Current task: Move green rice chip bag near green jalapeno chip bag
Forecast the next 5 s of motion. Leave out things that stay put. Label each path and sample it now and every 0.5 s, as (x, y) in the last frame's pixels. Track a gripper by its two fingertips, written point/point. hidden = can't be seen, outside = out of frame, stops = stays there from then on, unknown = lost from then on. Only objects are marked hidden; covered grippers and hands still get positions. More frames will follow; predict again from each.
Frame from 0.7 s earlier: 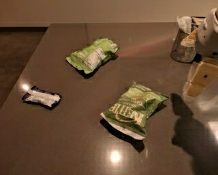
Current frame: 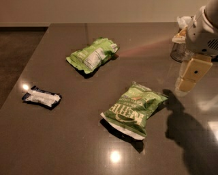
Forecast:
light green rice chip bag: (93, 55) (93, 55) (93, 55) (93, 55) (93, 55) (93, 55) (93, 55) (93, 55) (94, 55) (96, 55) (100, 55)
robot gripper: (180, 94)/(173, 41) (163, 83)/(153, 34) (144, 71)/(131, 29) (125, 67)/(112, 28) (112, 65)/(99, 30) (105, 67)/(90, 35) (103, 69)/(88, 40) (103, 67)/(89, 44) (103, 64)/(95, 50) (105, 63)/(100, 55) (109, 63)/(104, 55)

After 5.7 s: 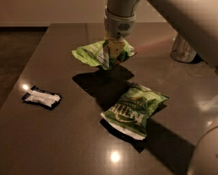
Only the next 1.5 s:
light green rice chip bag: (104, 54) (115, 60) (121, 64) (124, 66)
robot gripper: (114, 62)/(109, 54) (123, 67)/(118, 59) (128, 71)/(123, 62) (130, 72)/(126, 64)

